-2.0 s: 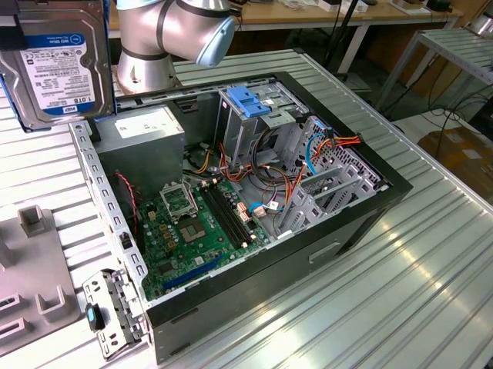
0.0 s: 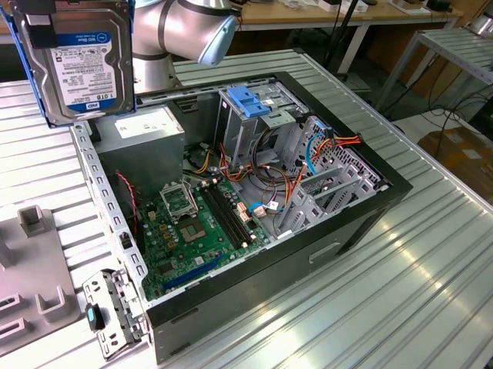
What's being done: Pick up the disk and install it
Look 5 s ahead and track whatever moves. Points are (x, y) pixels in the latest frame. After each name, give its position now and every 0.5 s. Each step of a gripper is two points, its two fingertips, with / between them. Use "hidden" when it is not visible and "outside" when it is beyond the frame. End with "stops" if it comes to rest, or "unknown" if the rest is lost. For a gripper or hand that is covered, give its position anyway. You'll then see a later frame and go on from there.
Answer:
hard disk in blue caddy: (75, 58) (79, 58) (82, 58) (86, 57) (91, 57) (97, 58) (104, 62) (111, 65) (119, 69) (125, 71) (129, 73)
gripper: (41, 33)/(47, 48) (45, 32)/(51, 48) (49, 32)/(55, 47) (54, 32)/(60, 47) (61, 32)/(68, 46) (66, 32)/(73, 46) (76, 31)/(83, 46) (81, 34)/(88, 49) (87, 44)/(95, 59) (93, 47)/(100, 62) (101, 48)/(108, 63)

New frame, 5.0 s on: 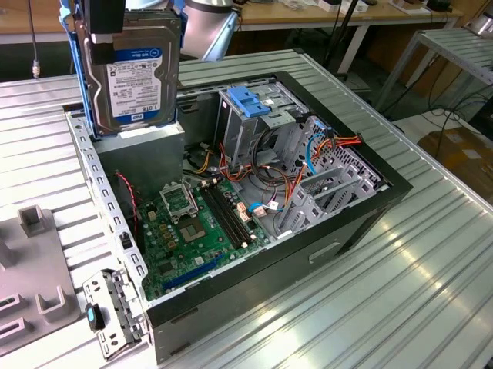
hard disk in blue caddy: (129, 73) (146, 72) (157, 72) (157, 72) (157, 72) (158, 73) (159, 74) (160, 75) (162, 76) (163, 78) (165, 80)
gripper: (101, 48)/(108, 63) (126, 47)/(134, 61) (129, 46)/(137, 61) (130, 46)/(137, 61) (130, 46)/(138, 61) (131, 47)/(139, 62) (132, 49)/(140, 64) (133, 50)/(141, 65) (134, 53)/(143, 68) (136, 55)/(144, 70) (137, 56)/(146, 72)

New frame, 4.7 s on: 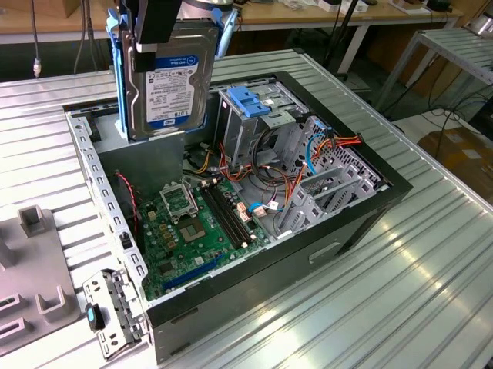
hard disk in blue caddy: (164, 79) (166, 80) (168, 82) (172, 85) (180, 92) (181, 94) (183, 96) (185, 97) (187, 99) (189, 101) (193, 105)
gripper: (137, 55)/(145, 71) (138, 57)/(146, 72) (140, 58)/(148, 74) (145, 62)/(153, 78) (151, 69)/(160, 86) (152, 71)/(162, 87) (154, 72)/(163, 89) (156, 74)/(165, 91) (158, 76)/(167, 93) (159, 77)/(169, 95) (163, 80)/(173, 97)

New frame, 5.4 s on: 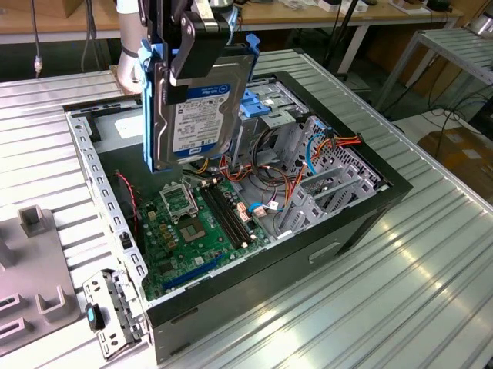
hard disk in blue caddy: (196, 108) (198, 110) (201, 113) (203, 115) (204, 117) (206, 118) (207, 119) (207, 120) (209, 121) (213, 124) (220, 124)
gripper: (166, 84)/(177, 102) (168, 87)/(179, 105) (171, 90)/(182, 108) (173, 92)/(184, 111) (175, 94)/(186, 113) (176, 96)/(188, 115) (177, 96)/(188, 115) (177, 96)/(188, 115) (178, 98)/(189, 117) (182, 102)/(194, 121) (191, 102)/(202, 121)

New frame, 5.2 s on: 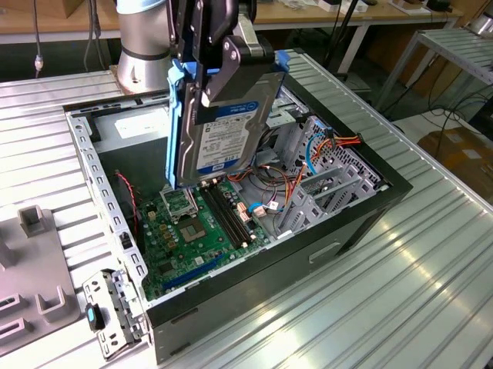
hard disk in blue caddy: (223, 124) (230, 123) (236, 122) (242, 121) (246, 121) (248, 120) (250, 120) (252, 120) (253, 120) (258, 123) (271, 122)
gripper: (194, 101)/(206, 120) (200, 100)/(212, 119) (207, 99)/(219, 118) (214, 98)/(226, 117) (219, 98)/(231, 116) (224, 97)/(236, 115) (225, 97)/(237, 115) (225, 97)/(237, 115) (225, 97)/(237, 115) (229, 101)/(241, 120) (244, 100)/(257, 118)

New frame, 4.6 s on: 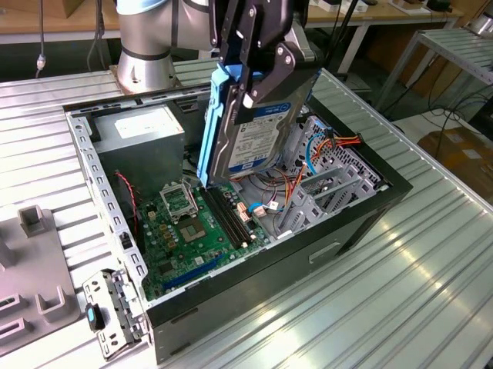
hard disk in blue caddy: (259, 124) (274, 121) (287, 119) (299, 118) (300, 119) (300, 120) (300, 120) (301, 120) (304, 123) (310, 124) (316, 123)
gripper: (230, 102)/(243, 120) (248, 100)/(261, 117) (267, 98)/(280, 115) (276, 99)/(290, 115) (278, 100)/(291, 116) (278, 100)/(291, 116) (278, 100)/(291, 116) (279, 101)/(293, 118) (282, 104)/(296, 121) (287, 103)/(301, 120) (291, 103)/(304, 119)

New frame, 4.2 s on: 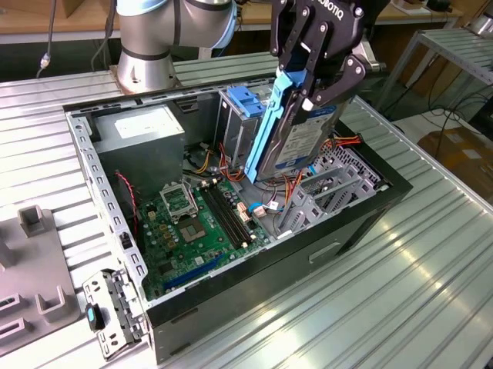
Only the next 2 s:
hard disk in blue caddy: (306, 124) (312, 124) (319, 123) (325, 123) (330, 123)
gripper: (284, 104)/(297, 121) (290, 103)/(303, 119) (291, 103)/(305, 119) (302, 105)/(316, 121) (318, 102)/(332, 118)

